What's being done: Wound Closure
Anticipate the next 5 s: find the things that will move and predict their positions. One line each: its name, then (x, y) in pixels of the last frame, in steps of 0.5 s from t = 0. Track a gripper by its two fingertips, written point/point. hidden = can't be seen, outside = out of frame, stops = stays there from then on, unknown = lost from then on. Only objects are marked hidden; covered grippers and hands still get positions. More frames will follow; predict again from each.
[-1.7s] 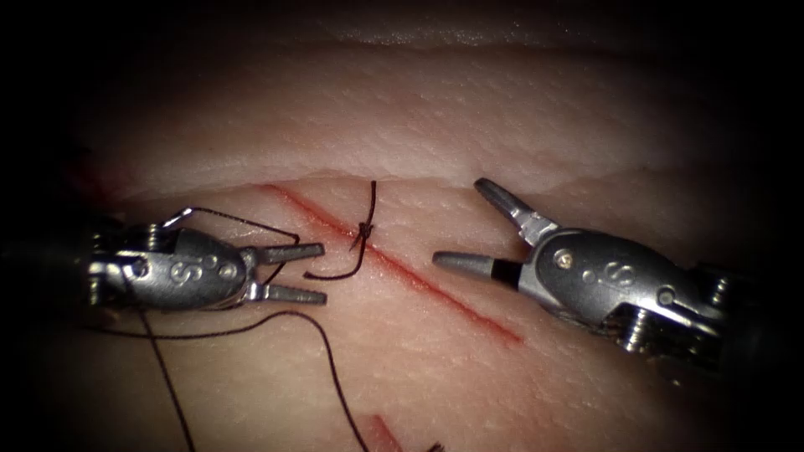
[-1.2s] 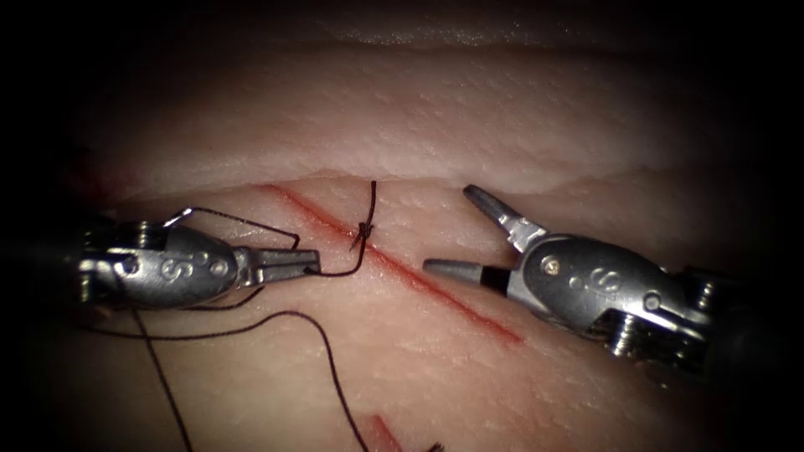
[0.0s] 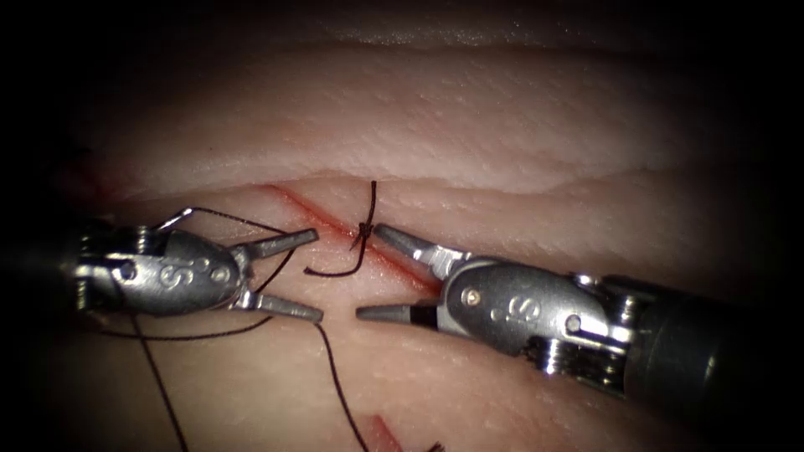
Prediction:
curved suture needle: (136, 234) (136, 234) (136, 234) (136, 234) (136, 234) (135, 233) (132, 233) (125, 241) stops
long black suture thread: (232, 321) (232, 321) (232, 321) (232, 321) (232, 321) (231, 320) (221, 317) (210, 319) (207, 319) stops
short black suture tail: (334, 272) (334, 266) (333, 260) (332, 256) (329, 264) (325, 270) (308, 291) (261, 360) (173, 416) (133, 433) (138, 426)
left gripper: (317, 235)/(322, 315) (317, 240)/(321, 297) (318, 246)/(321, 279) (320, 251)/(321, 266) (322, 259)/(324, 273) (322, 266)/(324, 281) (303, 288)/(305, 304) (245, 360)/(247, 376) (155, 408)/(153, 424) outside (25, 276)/(15, 357)
right gripper: (376, 230)/(357, 313) (363, 221)/(344, 302) (350, 213)/(331, 292) (332, 203)/(315, 280) (302, 194)/(290, 266) (292, 204)/(286, 260) (304, 226)/(299, 247) (393, 224)/(374, 296) (427, 241)/(406, 323) (456, 252)/(434, 335) (470, 255)/(447, 337)

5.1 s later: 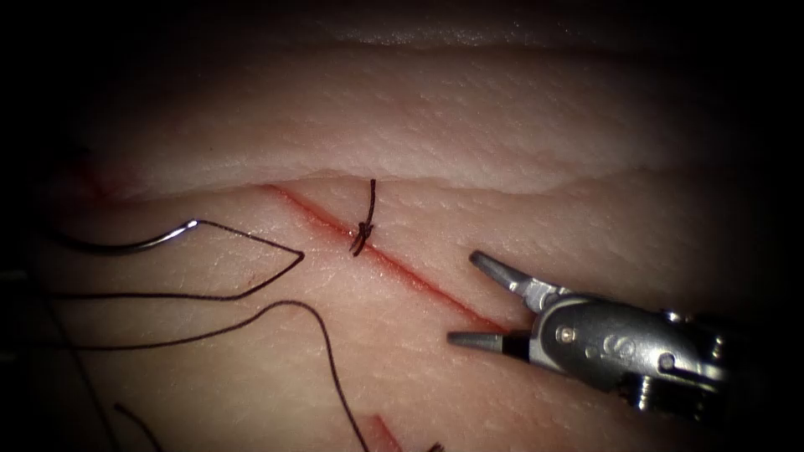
curved suture needle: (123, 244) (123, 244) (152, 242) (206, 238) (307, 241) (430, 241) (479, 237) (473, 254) (475, 266) (543, 243) (540, 224)
long black suture thread: (203, 320) (206, 320) (223, 316) (253, 308) (311, 301) (401, 297) (405, 290) (402, 297) (397, 309) (378, 323) (384, 306)
left gripper: (25, 276)/(15, 357) (100, 247)/(97, 301) (160, 233)/(159, 276) (214, 229)/(215, 267) (307, 229)/(312, 264) (423, 222)/(433, 256) (468, 219)/(479, 253) (447, 270)/(464, 352) (420, 321)/(442, 450) outside (266, 158)/(298, 305)
right gripper: (472, 255)/(448, 338) (465, 258)/(441, 340) (482, 269)/(453, 356) (520, 285)/(480, 382) (555, 310)/(504, 416) (579, 267)/(514, 353) (568, 211)/(498, 271) (568, 198)/(521, 234) (589, 191)/(565, 208) (657, 175)/(633, 192) (658, 157)/(631, 180)

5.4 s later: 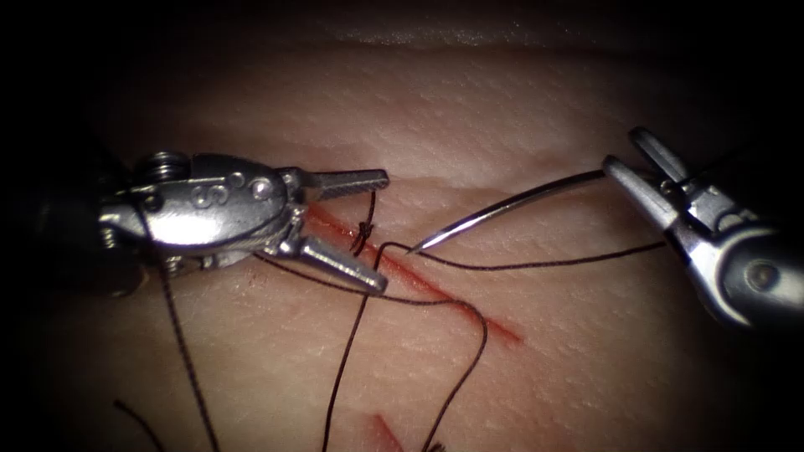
curved suture needle: (528, 198) (452, 203) (429, 216) (419, 219) (407, 225) (399, 242) (430, 254) (485, 237) (516, 209) (540, 186) hidden
long black suture thread: (389, 299) (402, 288) (402, 288) (402, 288) (399, 287) (396, 285) (398, 281) (399, 273) (390, 263) (396, 256) (460, 256)
left gripper: (387, 178)/(383, 286) (430, 164)/(425, 262) (428, 188)/(423, 261) (419, 207)/(417, 250) (405, 220)/(404, 247) (398, 235)/(395, 263) (397, 233)/(390, 302) (384, 229)/(376, 355) (372, 270)/(368, 400) (368, 305)/(367, 438) (396, 317)/(393, 443)
right gripper: (634, 132)/(607, 161) (525, 138)/(498, 177) (498, 158)/(474, 199) (485, 169)/(461, 208) (491, 164)/(440, 235) (472, 158)/(403, 264) (449, 169)/(407, 250) (494, 173)/(471, 208) (534, 149)/(512, 178) (567, 131)/(545, 154) outside

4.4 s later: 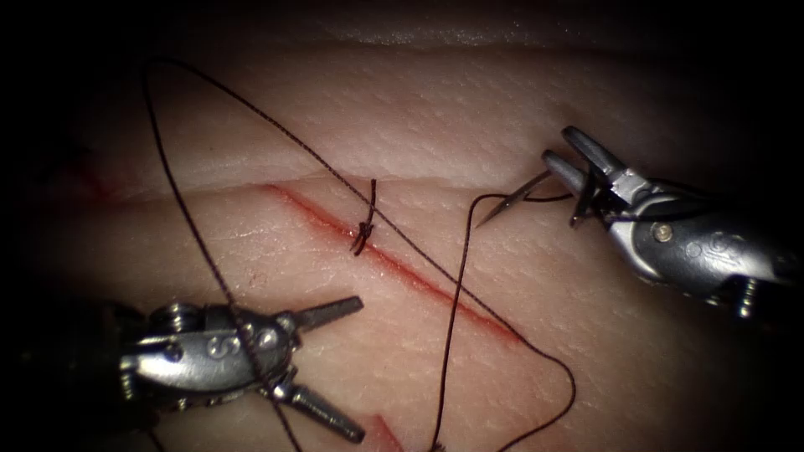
curved suture needle: (540, 186) hidden hidden hidden hidden (618, 201) (625, 181) (631, 161) (638, 141) (553, 209) (468, 278)
long black suture thread: (383, 256) (447, 256) (511, 256) (575, 256) (575, 256) (578, 247) (580, 250) (582, 253) (584, 256) (571, 257) (557, 257)
left gripper: (362, 303)/(362, 437) (390, 314)/(388, 442) (419, 326)/(414, 447) (447, 338)/(440, 450) (425, 338)/(430, 450) (361, 349)/(361, 403) (356, 343)/(356, 396) (350, 337)/(351, 389) (345, 330)/(347, 382) (341, 310)/(342, 359) (336, 289)/(338, 337)
right gripper: (567, 131)/(545, 154) outside outside outside outside (672, 141)/(655, 157) (666, 117)/(644, 132) (660, 93)/(634, 107) (653, 69)/(623, 82) (551, 148)/(534, 161) (448, 226)/(445, 241)

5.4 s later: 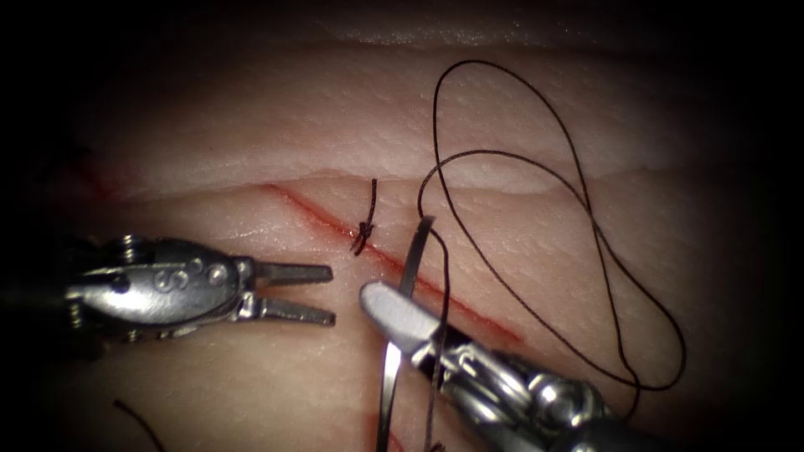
curved suture needle: (400, 333) (396, 339) (398, 334) (396, 334) (397, 334) (398, 352) (495, 289) (517, 220) (500, 220) (487, 230) (485, 236)
left gripper: (332, 272)/(334, 319) (400, 171)/(416, 241) (407, 181)/(413, 247) (417, 181)/(425, 244) (434, 179)/(444, 238) (467, 158)/(477, 210) (380, 144)/(386, 193) (337, 219)/(342, 274) (351, 263)/(355, 310) (368, 296)/(371, 328) (371, 311)/(373, 339)
right gripper: (366, 289)/(373, 305) (361, 298)/(368, 314) (364, 288)/(371, 304) (363, 288)/(369, 304) (363, 286)/(370, 302) (364, 308)/(371, 325) (478, 199)/(467, 223) (513, 149)/(498, 178) (500, 157)/(485, 186) (486, 168)/(472, 196) (485, 175)/(471, 201)

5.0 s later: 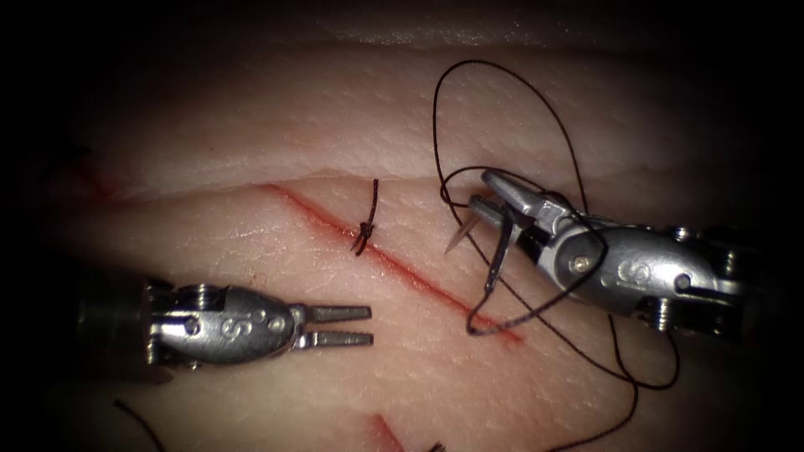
curved suture needle: (485, 236) (471, 240) (483, 242) (476, 249) (465, 258) (445, 282) (426, 305) (415, 319) (413, 314) (412, 310) (397, 305)
long black suture thread: (548, 260) (540, 260) (544, 263) (539, 266) (533, 266) (523, 260) (513, 255) (507, 251) (509, 245) stops
left gripper: (371, 311)/(373, 339) (376, 311)/(377, 338) (375, 309)/(376, 336) (372, 311)/(373, 337) (369, 310)/(372, 336) (361, 308)/(363, 334) (353, 306)/(355, 332) (349, 306)/(350, 328) (350, 304)/(352, 322) (350, 300)/(352, 316) (356, 301)/(358, 319)
right gripper: (485, 175)/(471, 201) (471, 185)/(456, 211) (482, 178)/(467, 207) (474, 185)/(460, 212) (463, 197)/(450, 223) (444, 221)/(430, 245) (424, 245)/(411, 268) (410, 261)/(397, 283) (411, 257)/(397, 281) (411, 257)/(397, 280) (397, 256)/(383, 279)

